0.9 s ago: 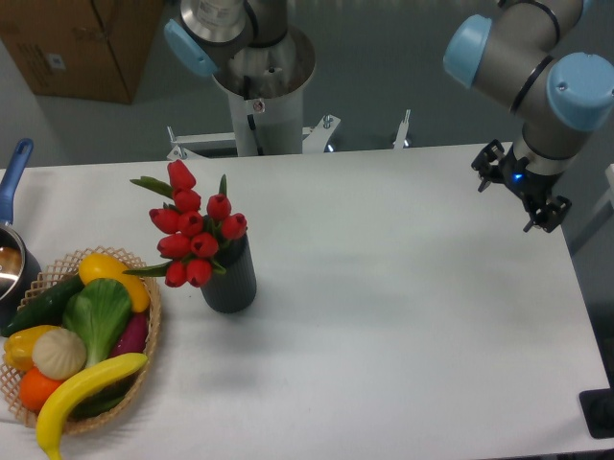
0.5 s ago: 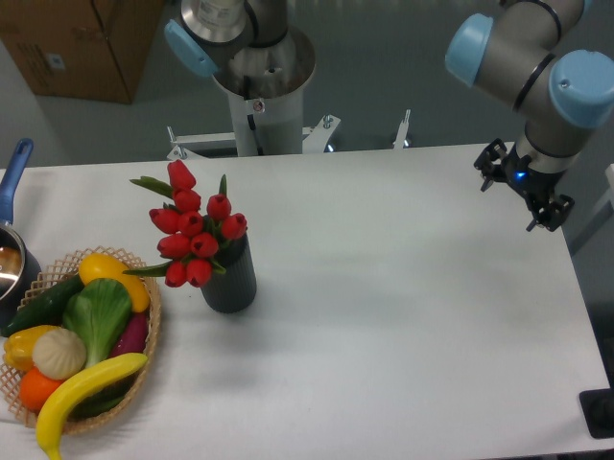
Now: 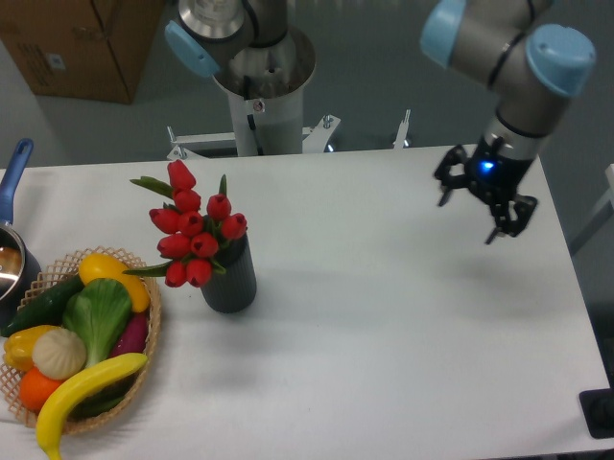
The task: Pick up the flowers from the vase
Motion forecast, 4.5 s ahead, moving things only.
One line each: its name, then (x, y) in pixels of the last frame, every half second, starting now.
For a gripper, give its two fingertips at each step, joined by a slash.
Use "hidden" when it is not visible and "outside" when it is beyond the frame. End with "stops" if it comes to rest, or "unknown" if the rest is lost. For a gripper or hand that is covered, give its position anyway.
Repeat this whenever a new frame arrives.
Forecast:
red tulip bouquet: (194, 229) (194, 229) (194, 229) (194, 229) (186, 230) (180, 217) (174, 193) (164, 160) (230, 117) (381, 163)
gripper: (486, 241)/(442, 207) (371, 252)/(333, 215) (296, 255)/(259, 214) (234, 258)/(202, 212) (199, 242)/(195, 236) (200, 228)/(200, 228) (189, 203)/(189, 203) (173, 175)/(173, 175) (233, 145)/(233, 145) (391, 167)/(391, 167)

